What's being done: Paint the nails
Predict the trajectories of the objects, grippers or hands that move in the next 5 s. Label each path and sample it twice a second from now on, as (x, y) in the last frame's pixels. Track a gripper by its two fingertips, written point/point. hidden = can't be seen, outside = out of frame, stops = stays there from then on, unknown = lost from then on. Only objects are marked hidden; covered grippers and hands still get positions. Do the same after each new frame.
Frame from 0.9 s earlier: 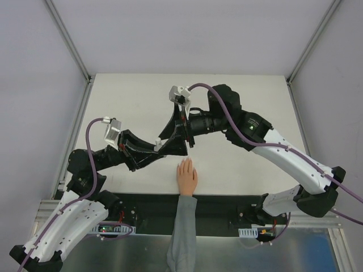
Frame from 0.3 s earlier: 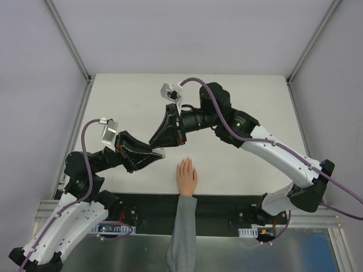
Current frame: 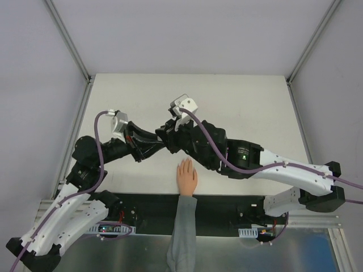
clear nail polish bottle with white cap: (161, 140) (160, 147) (159, 155) hidden hidden (162, 153) hidden (162, 157) (162, 158) hidden hidden
robot's left gripper: (165, 135)/(166, 138) (163, 140)/(164, 143) (163, 155)/(163, 159) (162, 142)/(163, 145) (167, 136)/(168, 139) (166, 155)/(166, 159) (164, 144)/(165, 147) (167, 143)/(168, 147) (164, 157)/(164, 162) (165, 152)/(165, 155) (165, 143)/(167, 146)
robot's right gripper: (157, 130)/(160, 128) (158, 139)/(168, 125) (152, 154)/(150, 146) (150, 136)/(152, 134) (154, 133)/(166, 123) (153, 155)/(152, 144) (151, 139)/(153, 137) (151, 139)/(163, 127) (155, 156)/(155, 148) (153, 150)/(153, 148) (158, 138)/(160, 136)

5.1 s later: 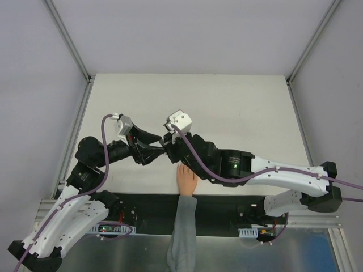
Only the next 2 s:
robot's left gripper: (162, 139)/(167, 149) (150, 145)/(158, 164) (150, 146)/(159, 164) stops
robot's right gripper: (162, 139)/(165, 137) (204, 138)/(207, 137) (220, 151)/(222, 150) (221, 151)/(224, 151) (219, 148)/(229, 149)

